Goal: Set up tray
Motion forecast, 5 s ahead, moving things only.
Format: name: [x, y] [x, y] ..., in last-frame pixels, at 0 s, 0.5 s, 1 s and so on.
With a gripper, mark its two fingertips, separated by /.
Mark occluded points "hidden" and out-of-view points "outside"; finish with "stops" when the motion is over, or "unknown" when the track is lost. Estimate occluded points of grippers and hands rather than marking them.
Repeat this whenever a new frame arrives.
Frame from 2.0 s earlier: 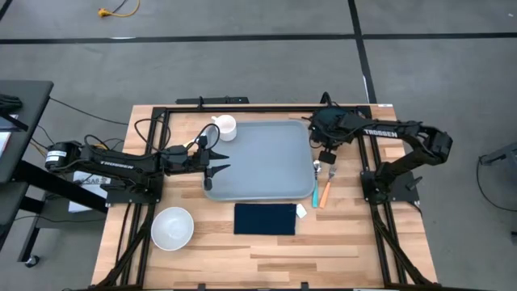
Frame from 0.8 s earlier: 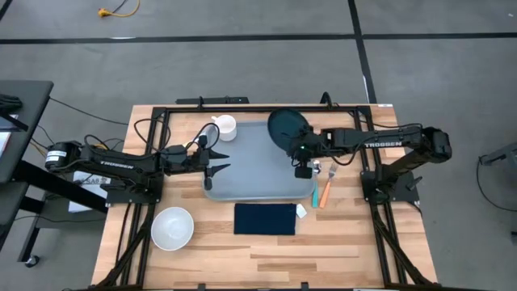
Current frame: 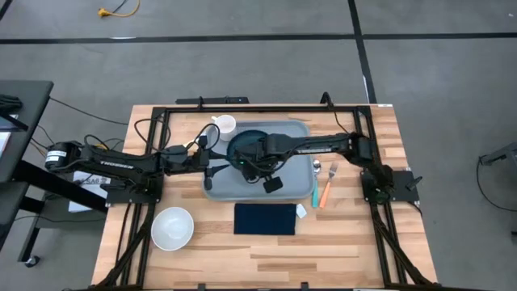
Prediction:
dark teal plate: [250, 152] [247, 156] [245, 161] stops
robot's left gripper: [230, 157]/[230, 164] [230, 157]/[231, 164] [230, 157]/[231, 164] [230, 157]/[231, 164] [229, 160]/[229, 167] [225, 166]/[227, 172] [210, 182]/[211, 189] [191, 194]/[193, 199] [180, 203]/[180, 209] [182, 204]/[181, 211] [184, 205]/[183, 211]
robot's right gripper: [261, 171]/[261, 171] [257, 175]/[257, 175] [256, 177]/[256, 177] [255, 179]/[253, 175] [277, 171]/[276, 167] [285, 161]/[286, 157] [281, 160]/[281, 156] [281, 170]/[281, 166] stops

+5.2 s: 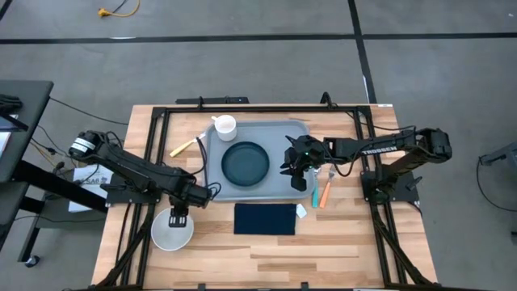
white bowl: [172, 229] [176, 229] [185, 230] [217, 199] [237, 171] [241, 158] stops
robot's left gripper: [182, 207]/[181, 213] [182, 210]/[181, 213] [189, 210]/[189, 210] [214, 177]/[214, 177] [230, 154]/[230, 154] [233, 142]/[233, 142] [234, 143]/[234, 144] [237, 143]/[237, 143] stops

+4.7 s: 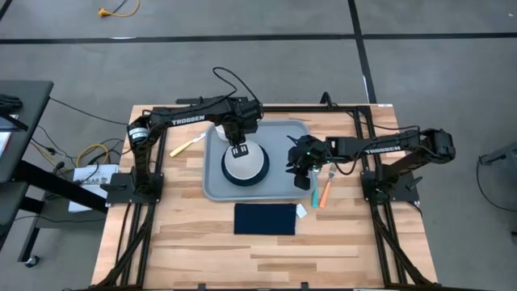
robot's left gripper: [239, 143]/[239, 143] [237, 144]/[237, 145] [234, 147]/[234, 147] [235, 146]/[236, 146] [236, 145]/[236, 146] [236, 143]/[237, 148] [240, 130]/[241, 137] [245, 152]/[245, 159] [227, 173]/[226, 181] [224, 180]/[222, 188] [222, 187]/[220, 195]
robot's right gripper: [286, 171]/[286, 167] [288, 173]/[288, 169] [287, 172]/[287, 168] [287, 172]/[287, 168] [287, 172]/[287, 168] [287, 172]/[287, 168] [287, 172]/[288, 168] [287, 175]/[287, 171] [289, 195]/[288, 190] [286, 203]/[285, 199] [284, 218]/[283, 213]

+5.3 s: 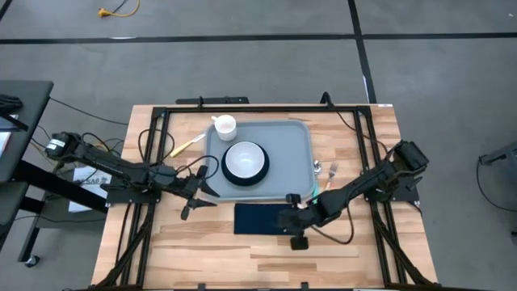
folded navy napkin: [265, 219] [265, 219] [265, 219] [265, 219] [268, 220] [284, 225] [310, 228] [320, 236] [304, 214] [310, 219] [314, 216]
robot's right gripper: [283, 228]/[282, 223] [280, 231]/[280, 226] [286, 232]/[286, 220] [290, 235]/[289, 223] [292, 229]/[292, 227] [305, 224]/[306, 223] [330, 227]/[330, 226] [339, 235]/[339, 234] [324, 213]/[324, 213] [350, 242]/[350, 241] [334, 217]/[334, 217]

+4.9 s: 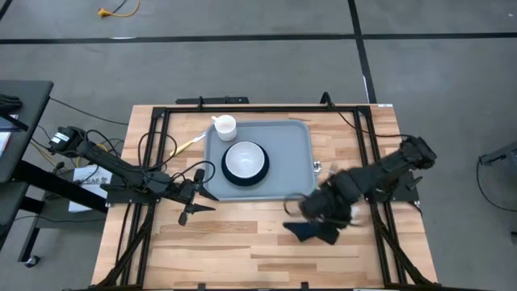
folded navy napkin: [316, 224] [305, 187] [305, 185] [301, 175] [291, 168] [289, 167] stops
robot's right gripper: [337, 225]/[338, 225] [321, 177]/[322, 177] [313, 162]/[313, 162] [301, 154]/[301, 154] [292, 150]/[292, 149] [292, 148]/[292, 146] [289, 147]/[290, 146] [288, 147]/[289, 142] [286, 151]/[289, 139] [290, 146]/[293, 133] [295, 160]/[297, 147]

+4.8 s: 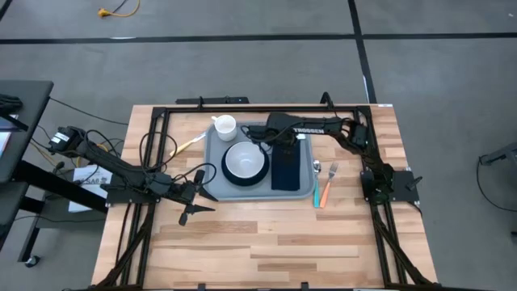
robot's right gripper: [294, 149]/[296, 136] [296, 158]/[300, 144] [319, 163]/[331, 154] [304, 179]/[313, 173] [282, 195]/[291, 185] [294, 182]/[305, 176] [320, 178]/[333, 177] [323, 179]/[337, 180] [324, 179]/[338, 181] stops

